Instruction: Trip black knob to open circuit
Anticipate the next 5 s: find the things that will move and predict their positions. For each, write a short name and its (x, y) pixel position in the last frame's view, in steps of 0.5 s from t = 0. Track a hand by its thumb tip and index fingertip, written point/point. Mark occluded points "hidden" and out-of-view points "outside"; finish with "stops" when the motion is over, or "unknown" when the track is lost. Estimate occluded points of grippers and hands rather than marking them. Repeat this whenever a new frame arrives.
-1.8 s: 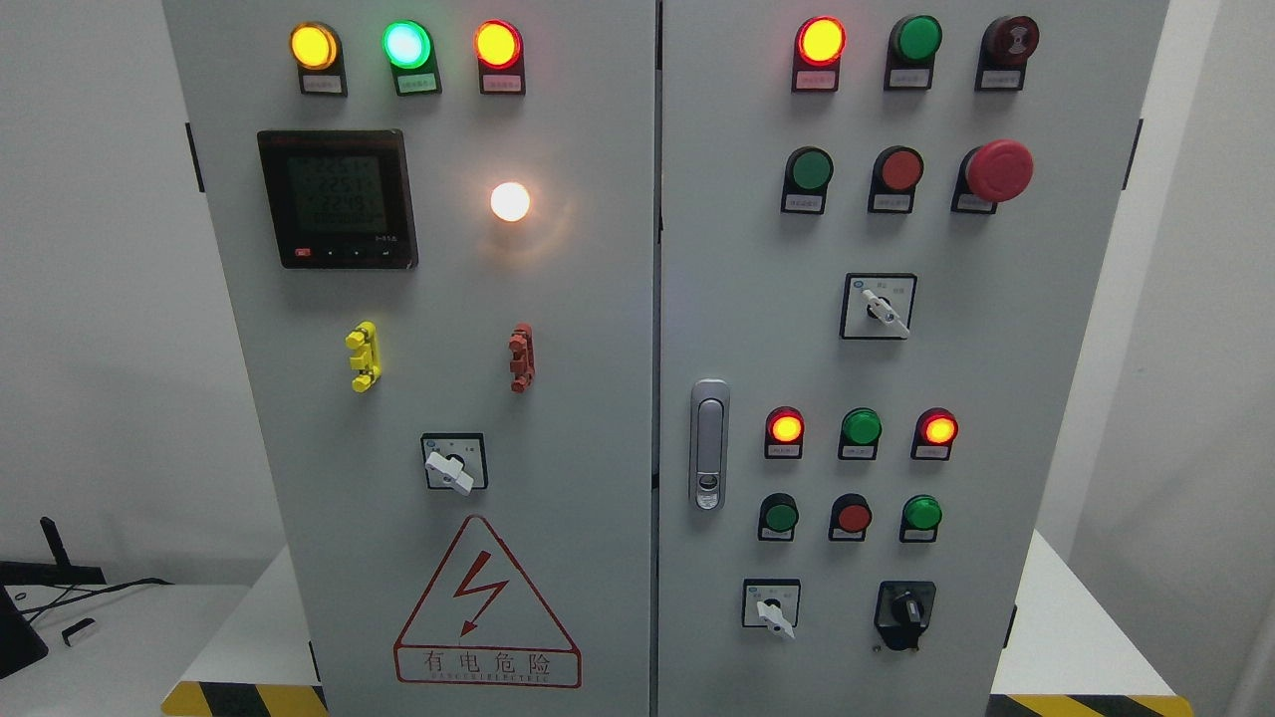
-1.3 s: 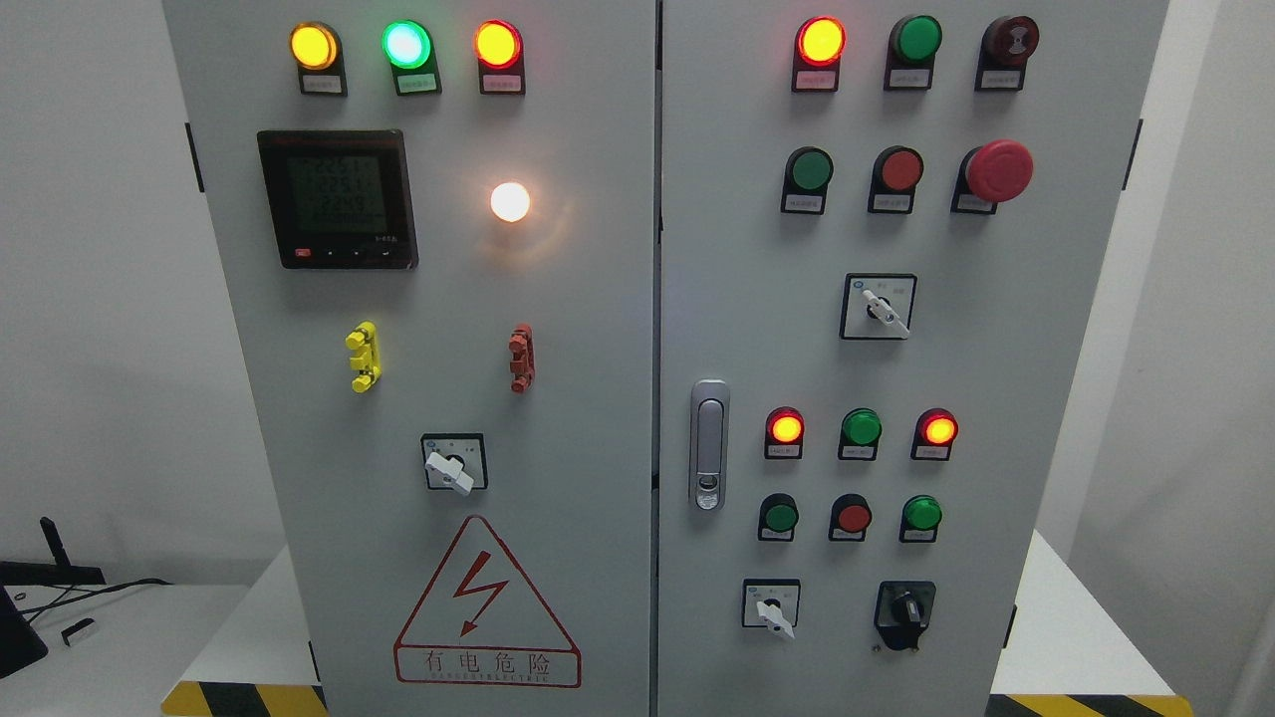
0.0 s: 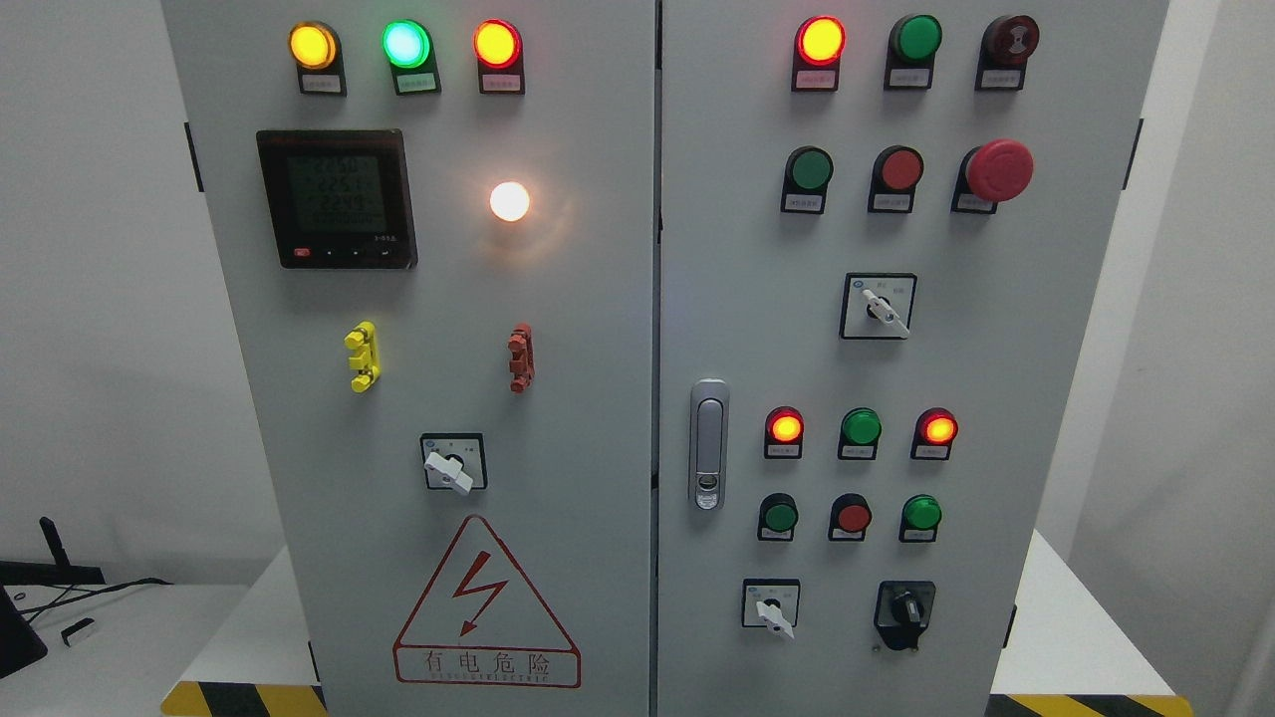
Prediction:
five-fingered robot hand: outside outside outside outside outside outside outside (950, 703)/(965, 669) (930, 706)/(946, 682) (917, 690)/(936, 666) (912, 681)/(931, 656)

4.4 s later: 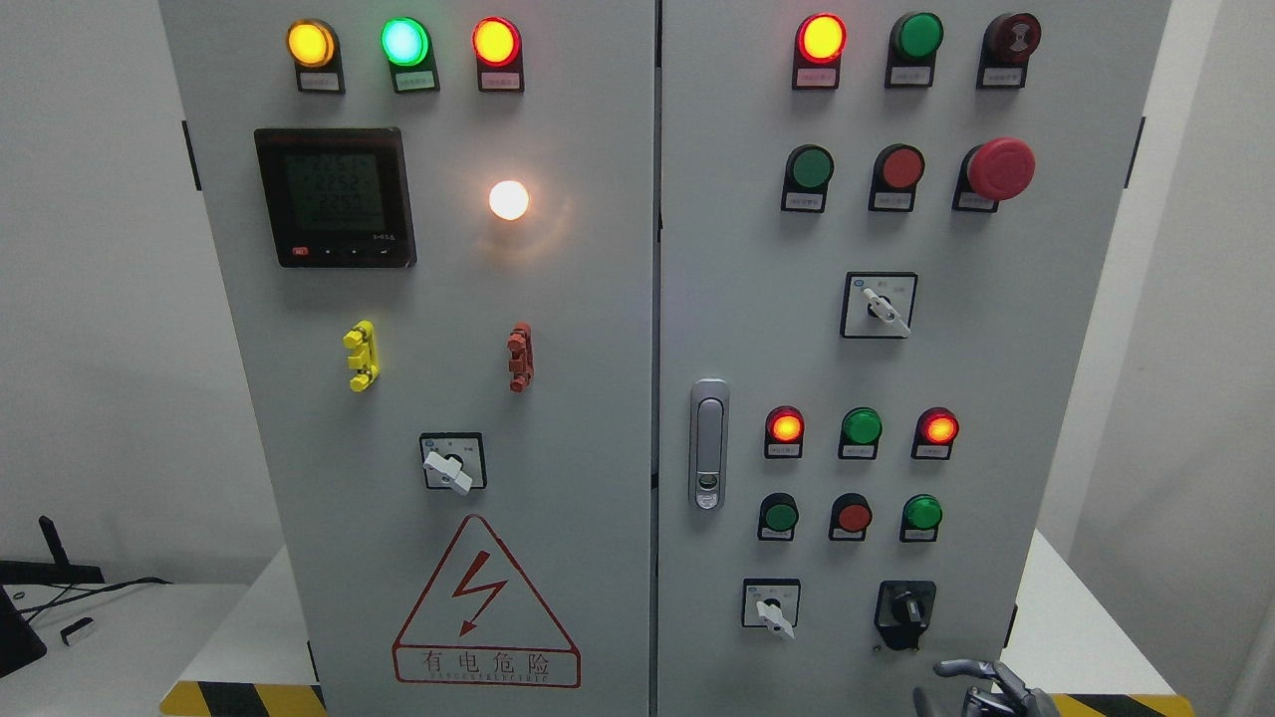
five-fingered robot hand: (918, 691)/(936, 667) (913, 683)/(932, 657) (912, 669)/(932, 644) (919, 665)/(937, 640) (925, 659)/(943, 638) (928, 651)/(946, 631) (924, 643)/(940, 629) (910, 648)/(926, 629) (897, 652)/(916, 629) (887, 652)/(908, 629) (878, 650)/(900, 628)

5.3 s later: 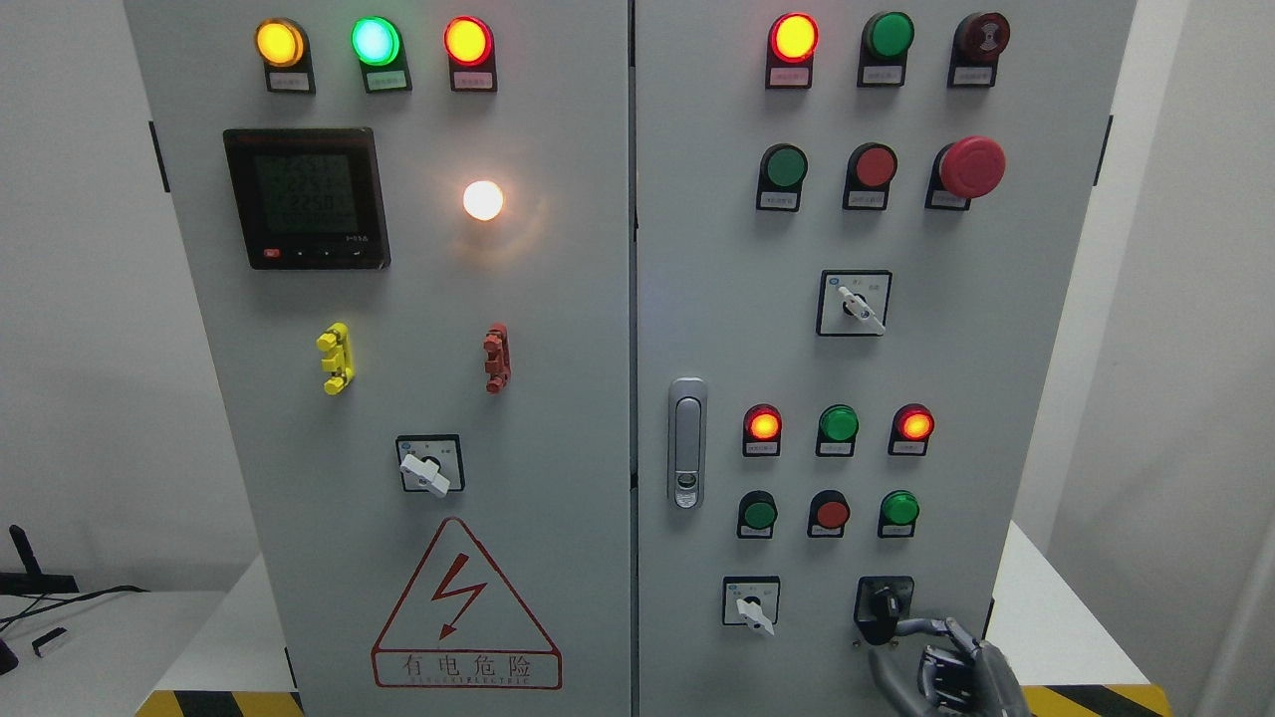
five-fingered robot hand: (873, 649)/(895, 627) (860, 652)/(890, 628) (847, 655)/(885, 629) (841, 657)/(885, 629) (846, 657)/(892, 631) (857, 662)/(893, 634) (872, 670)/(894, 641) (890, 679)/(909, 653) (904, 689)/(922, 663) outside outside

